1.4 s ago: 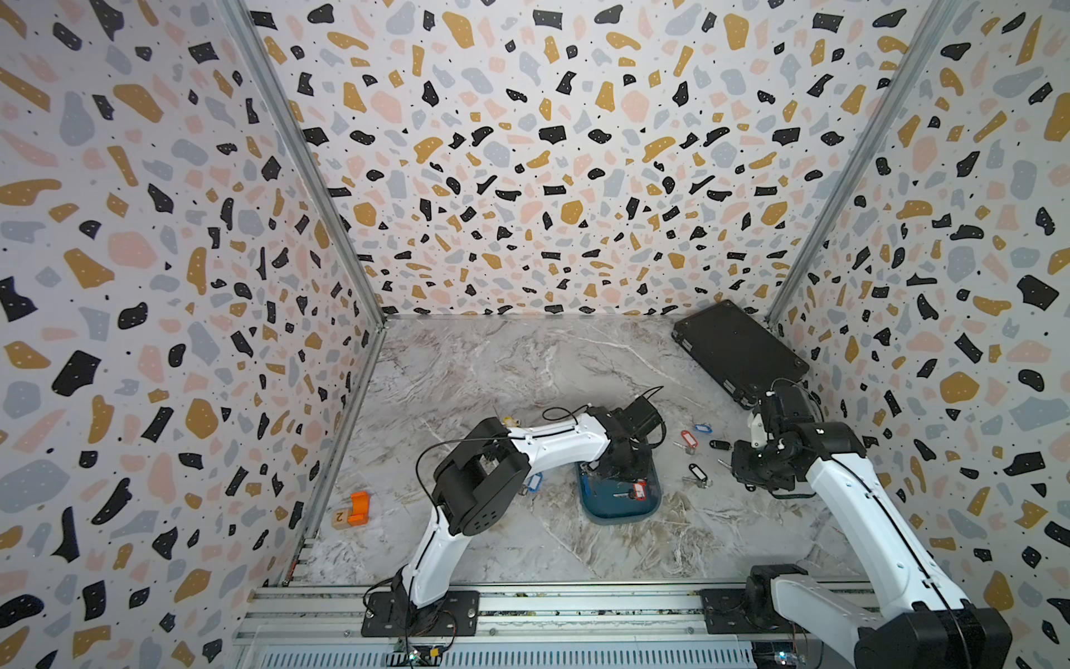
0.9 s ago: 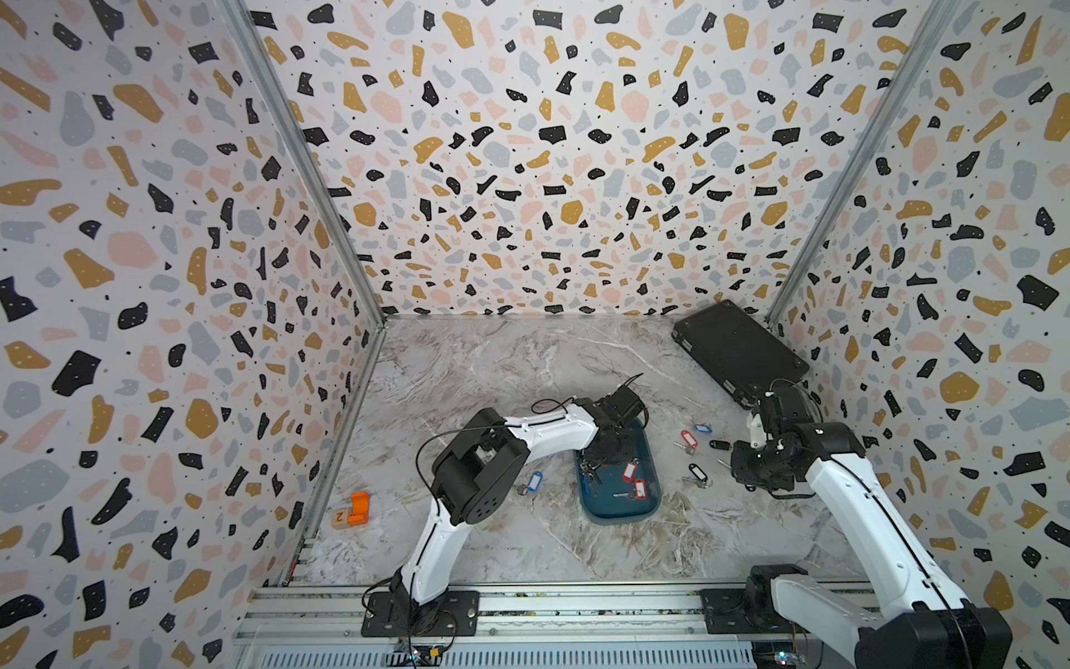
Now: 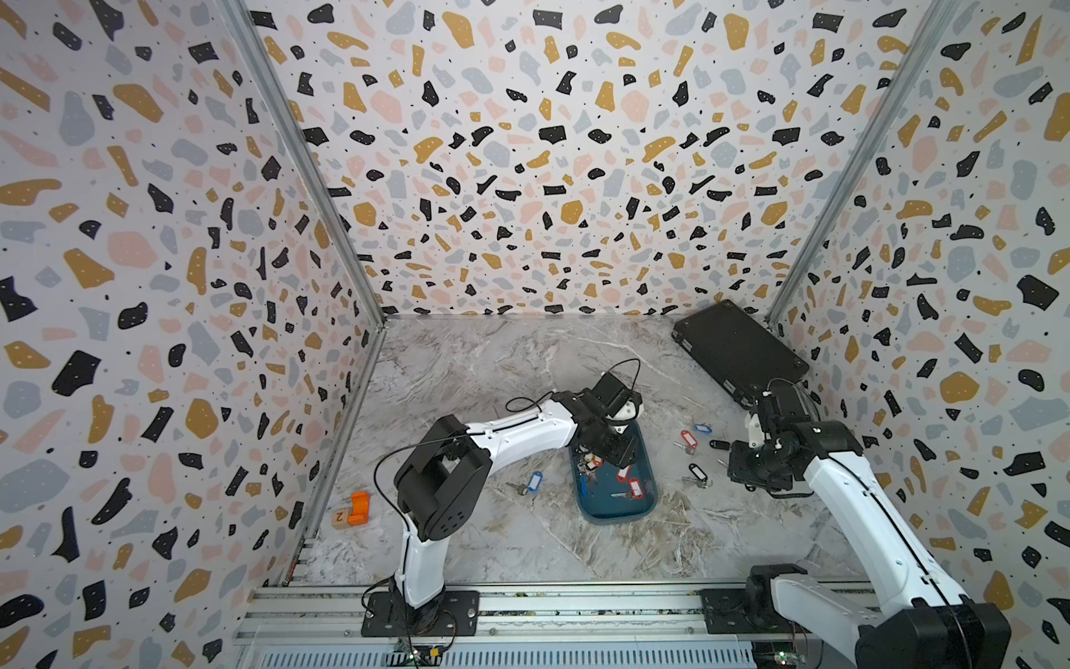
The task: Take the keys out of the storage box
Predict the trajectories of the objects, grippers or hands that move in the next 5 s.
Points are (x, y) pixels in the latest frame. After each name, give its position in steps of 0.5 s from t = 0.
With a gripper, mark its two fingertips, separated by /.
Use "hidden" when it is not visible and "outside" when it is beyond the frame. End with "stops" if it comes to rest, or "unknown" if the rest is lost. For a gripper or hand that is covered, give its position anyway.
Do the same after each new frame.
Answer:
key with red tag: (622, 475) (622, 476) (622, 476) (626, 475) (630, 468) (609, 442) hidden (480, 498) (486, 504) (492, 510) (497, 515)
left gripper: (615, 467)/(627, 462) (616, 468)/(627, 464) (617, 469)/(627, 465) (620, 469)/(628, 466) (622, 465)/(629, 461) (588, 440)/(595, 436) (498, 463)/(505, 462) (471, 500)/(480, 498) (481, 492)/(487, 479) (491, 483)/(494, 460) (499, 477)/(500, 445)
right gripper: (732, 475)/(734, 445) (731, 476)/(733, 446) (730, 476)/(731, 446) (728, 477)/(730, 447) (727, 477)/(729, 447) (727, 477)/(729, 447) (726, 477)/(727, 447) (724, 477)/(726, 447) (689, 468)/(688, 440) (653, 459)/(650, 433) (624, 453)/(618, 431)

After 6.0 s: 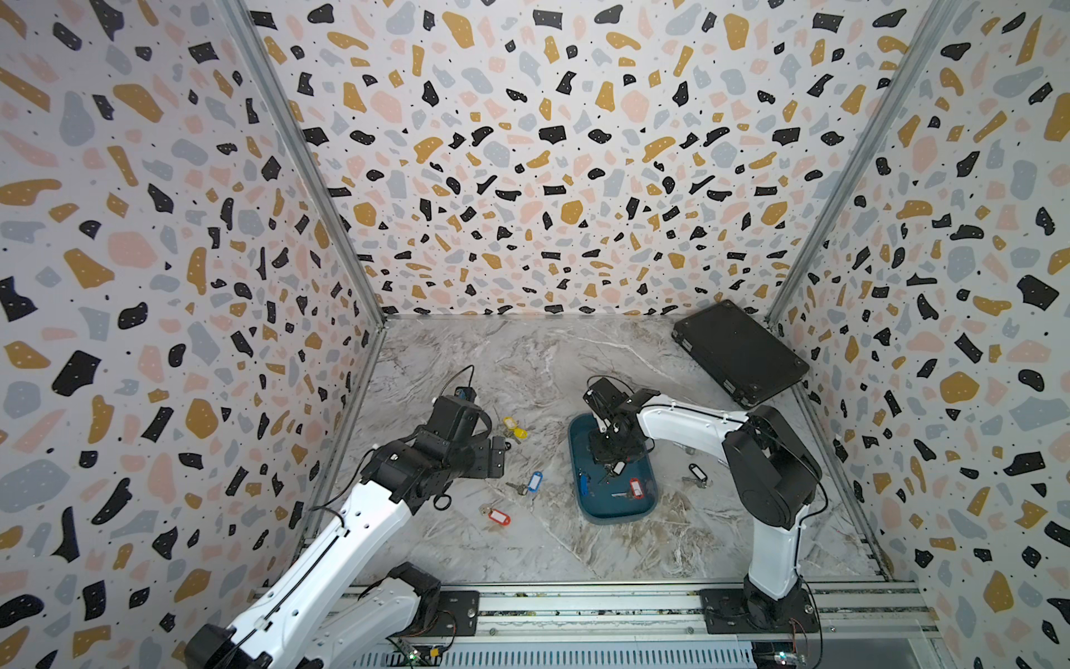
key with black tag: hidden (615, 455) hidden hidden hidden hidden hidden (734, 487) stops
left gripper: (502, 475)/(503, 442) (503, 475)/(505, 442) (503, 475)/(505, 442) (503, 475)/(505, 442) (503, 475)/(505, 442) (504, 475)/(506, 442) (506, 475)/(508, 443) (509, 476)/(511, 444) (518, 483)/(522, 448) (564, 479)/(573, 449) (598, 470)/(613, 457)
right gripper: (610, 465)/(597, 457) (620, 448)/(607, 443) (624, 461)/(611, 456) (622, 463)/(612, 459) (621, 455)/(614, 452) (661, 435)/(655, 432) (702, 444)/(695, 440) (726, 476)/(716, 471) (735, 480)/(730, 458) (732, 476)/(732, 444) (730, 477)/(730, 446)

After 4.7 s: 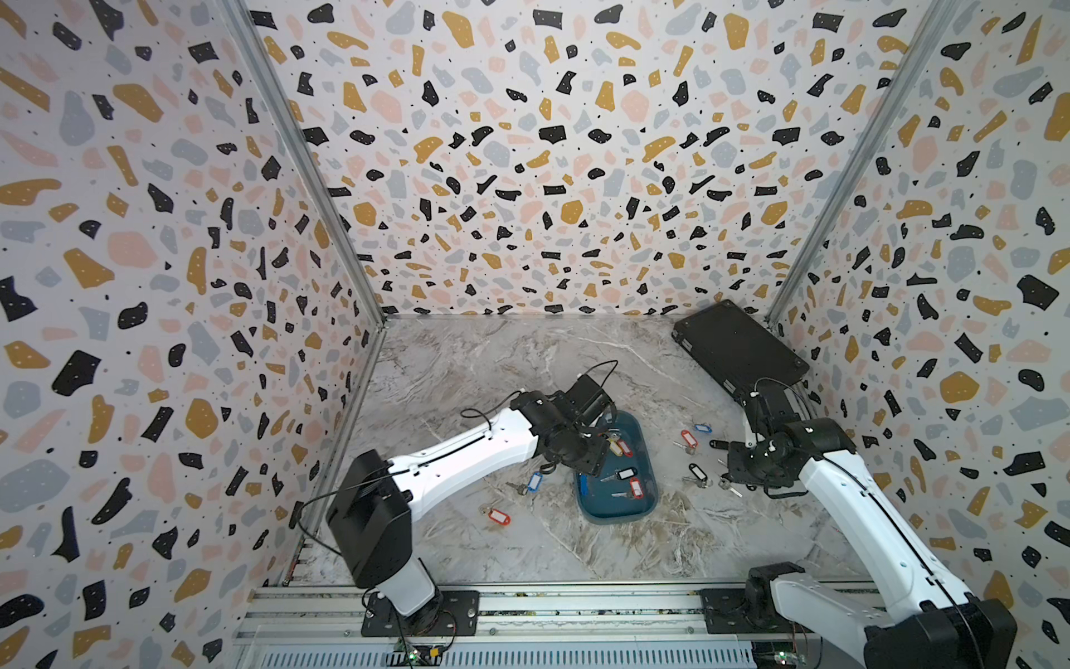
key with black-and-white tag: (622, 475) (622, 475) (622, 475) (622, 475) (623, 475) (624, 475) hidden hidden (545, 442) stops
left gripper: (592, 473)/(604, 448) (602, 468)/(619, 463) (608, 472)/(624, 468) (612, 473)/(624, 471) (615, 472)/(624, 470) (596, 455)/(603, 453) (545, 417)/(552, 415) (519, 418)/(528, 416) (524, 429)/(540, 423) (538, 427)/(541, 400) (524, 441)/(525, 409)
right gripper: (731, 477)/(731, 445) (729, 477)/(729, 447) (728, 478)/(728, 447) (727, 478)/(727, 447) (727, 478)/(727, 447) (727, 478)/(727, 447) (726, 478)/(726, 447) (725, 479)/(725, 447) (716, 479)/(716, 448) (679, 475)/(677, 445) (617, 470)/(611, 446)

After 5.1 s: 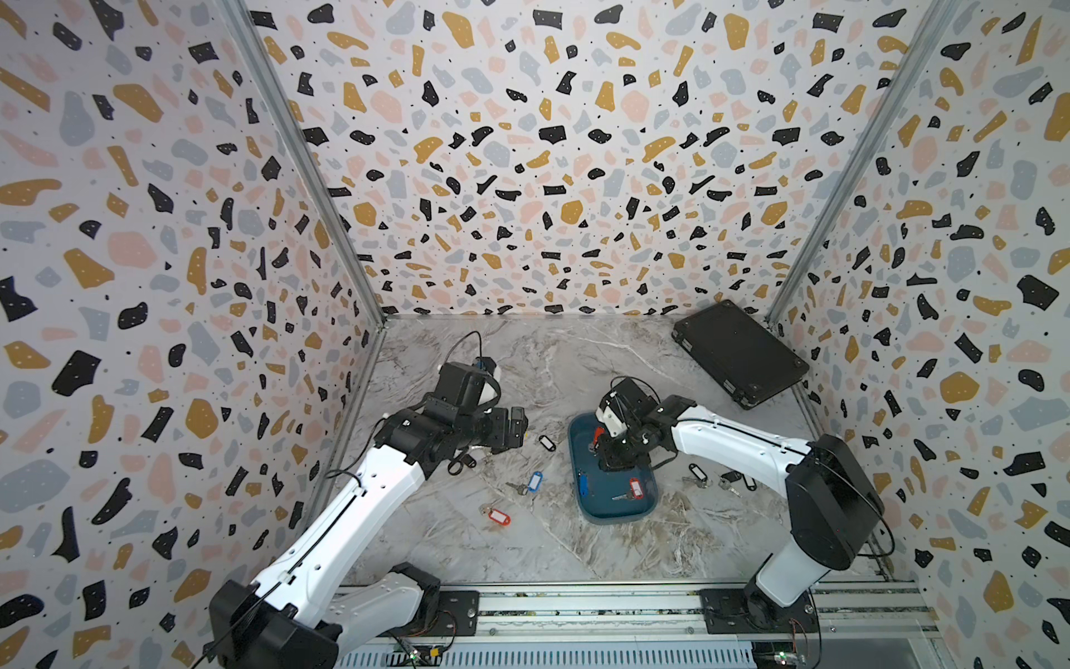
key with blue tag: (583, 482) (583, 482) hidden (601, 473) (604, 474) (603, 472) (602, 468) hidden (657, 440) stops
left gripper: (520, 445)/(522, 411) (523, 452)/(525, 419) (526, 452)/(528, 420) (528, 453)/(530, 421) (529, 453)/(531, 421) (530, 453)/(532, 421) (529, 453)/(531, 421) (528, 453)/(530, 421) (528, 453)/(530, 421) (538, 453)/(541, 422) (554, 453)/(560, 423)
right gripper: (604, 468)/(597, 447) (593, 481)/(586, 472) (594, 479)/(589, 475) (601, 467)/(595, 465) (599, 467)/(593, 465) (598, 468)/(591, 467) (604, 455)/(598, 453) (634, 434)/(627, 431) (671, 431)/(662, 429) (688, 441)/(677, 430) (714, 460)/(711, 433)

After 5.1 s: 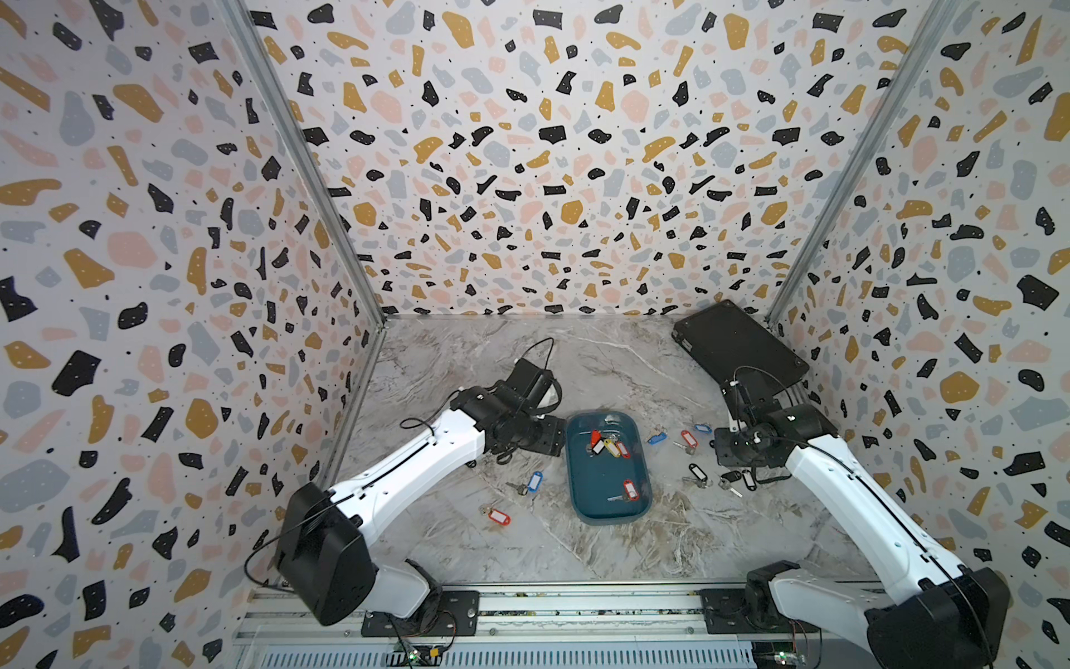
key with yellow tag: (610, 448) (610, 448) (607, 455) (600, 464) stops
left gripper: (557, 453)/(563, 423) (589, 439)/(604, 424) (595, 450)/(614, 446) (589, 455)/(607, 454) (588, 450)/(607, 450) (595, 449)/(614, 449) (603, 449)/(621, 449) stops

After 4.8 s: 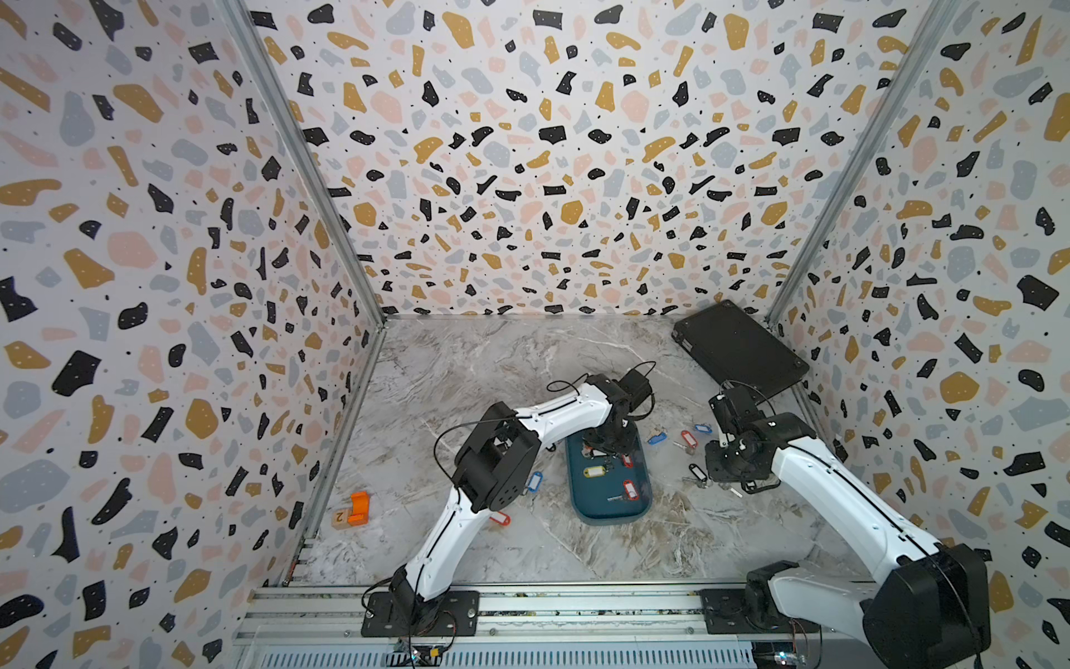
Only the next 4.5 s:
key with red tag: (625, 458) (624, 455) (625, 457) (622, 454) (622, 452) (622, 450) (620, 442) (619, 439) (606, 425) (567, 406)
left gripper: (607, 450)/(622, 450) (604, 435)/(620, 435) (604, 450)/(619, 450) (604, 452)/(616, 452) (609, 445)/(620, 443) (610, 447)/(620, 443) (609, 438)/(615, 437) (608, 436)/(614, 435) (593, 422)/(600, 421) (552, 400)/(558, 398)

